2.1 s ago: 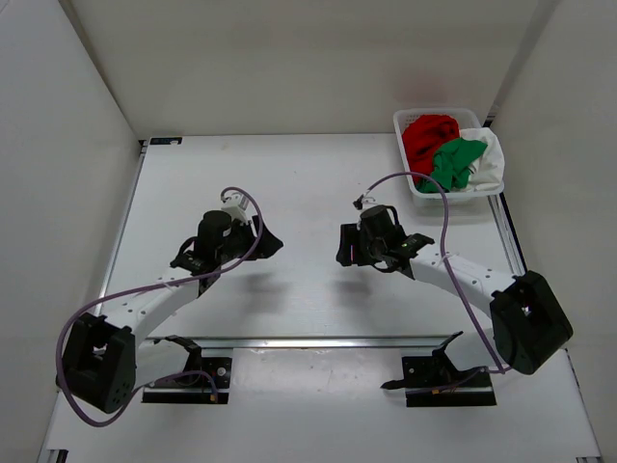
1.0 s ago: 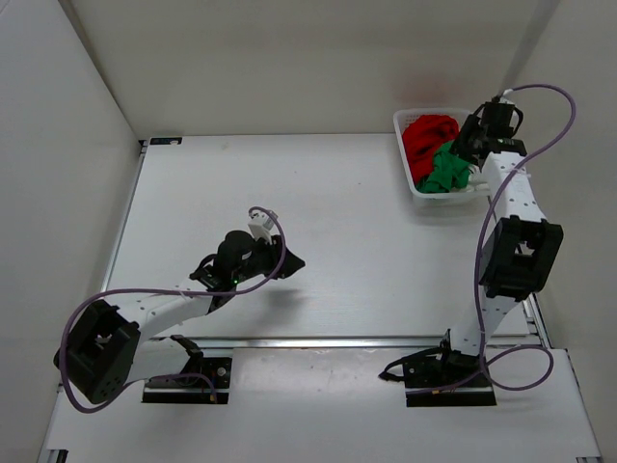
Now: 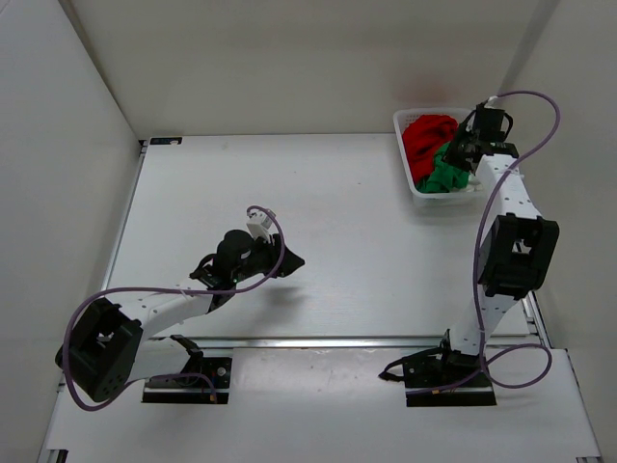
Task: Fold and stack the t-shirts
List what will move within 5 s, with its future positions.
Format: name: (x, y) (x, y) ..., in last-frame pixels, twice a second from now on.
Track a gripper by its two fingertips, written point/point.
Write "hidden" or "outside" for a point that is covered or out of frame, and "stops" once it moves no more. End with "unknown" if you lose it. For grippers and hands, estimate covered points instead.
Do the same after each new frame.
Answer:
green t-shirt: (451, 165) (449, 167) (452, 152) (383, 140) (327, 165) (317, 212) (320, 241) (320, 247) stops
robot's left gripper: (296, 259)/(304, 261) (296, 260)/(304, 261) (295, 258)/(302, 259) (271, 240)/(279, 239) (240, 230)/(248, 226) (232, 237)/(241, 231) (225, 253)/(237, 245) (219, 259)/(229, 250) stops
robot's right gripper: (443, 159)/(450, 162) (435, 175)/(437, 176) (479, 120)/(481, 121) (397, 73)/(400, 72) (355, 56)/(357, 55) (399, 201)/(402, 205) (314, 211)/(319, 210) (286, 261)/(295, 254) (281, 261)/(290, 252) (280, 264)/(289, 256) (287, 256)/(289, 255)

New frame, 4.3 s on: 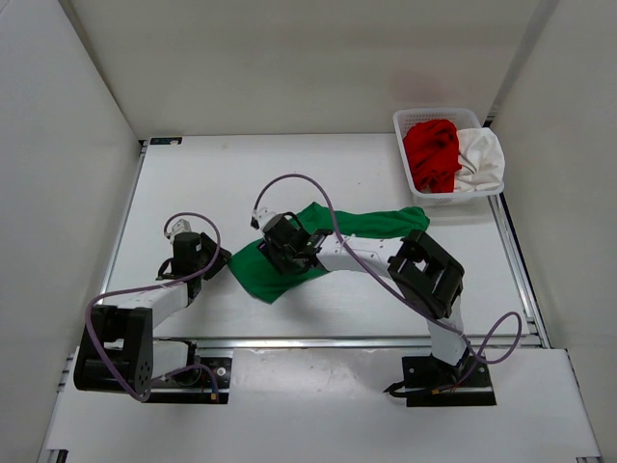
green t-shirt: (320, 247) (320, 247) (320, 247) (321, 245) (327, 227) (326, 172) (306, 136) (295, 125) (304, 176) (308, 198) (308, 198)
robot's left gripper: (219, 261)/(228, 253) (219, 262)/(227, 254) (221, 259)/(229, 252) (229, 257)/(229, 257) (233, 186)/(233, 186) (166, 130)/(166, 130) (200, 137)/(200, 137) (133, 52)/(133, 52) (167, 232)/(173, 225) (180, 254)/(190, 243) (196, 254)/(203, 244)
robot's right gripper: (276, 263)/(286, 255) (284, 260)/(290, 255) (295, 248)/(297, 247) (324, 208)/(326, 207) (379, 153)/(382, 153) (452, 71)/(455, 71) (385, 99)/(387, 99) (442, 8)/(445, 8) (389, 252)/(392, 251) (390, 259)/(400, 262) (369, 273)/(378, 274)

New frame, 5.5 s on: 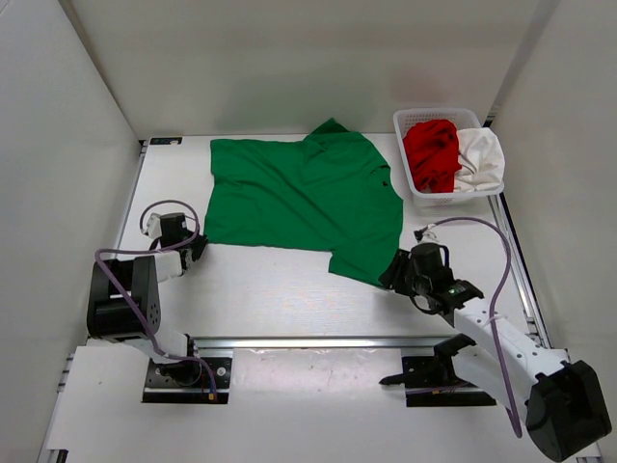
green t-shirt: (308, 198) (308, 198) (306, 204) (304, 210) (301, 215) (300, 208) (301, 201) (301, 198) (301, 198) (301, 199) (301, 205)
robot's left gripper: (204, 241)/(205, 240) (207, 237)/(207, 237) (195, 236)/(195, 236) (183, 264)/(183, 264) (185, 251)/(185, 251) (191, 239)/(191, 239) (196, 226)/(196, 226) (189, 227)/(194, 218) (195, 265)/(201, 255) (204, 246)/(206, 243) (203, 241)/(203, 241)
robot's right gripper: (381, 278)/(391, 281) (387, 283)/(393, 286) (392, 280)/(394, 281) (399, 298)/(400, 299) (402, 259)/(404, 260) (396, 210)/(397, 211) (393, 181)/(395, 182) (380, 167)/(388, 171) (389, 227)/(393, 229) (398, 241)/(406, 247) (401, 239)/(403, 240)

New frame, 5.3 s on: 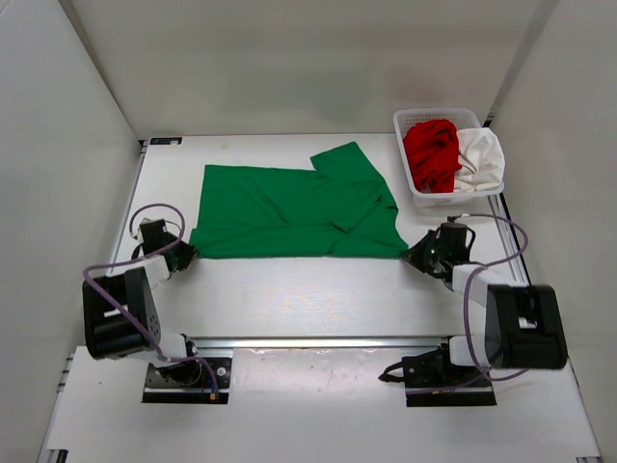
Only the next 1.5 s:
green t-shirt: (302, 208) (301, 229) stops
robot's left gripper: (195, 252)/(195, 252) (185, 285)/(194, 273) (230, 258)/(239, 253) (274, 262)/(283, 261)
robot's right gripper: (404, 254)/(405, 255) (409, 275)/(417, 282) (374, 256)/(375, 257) (352, 248)/(358, 250)

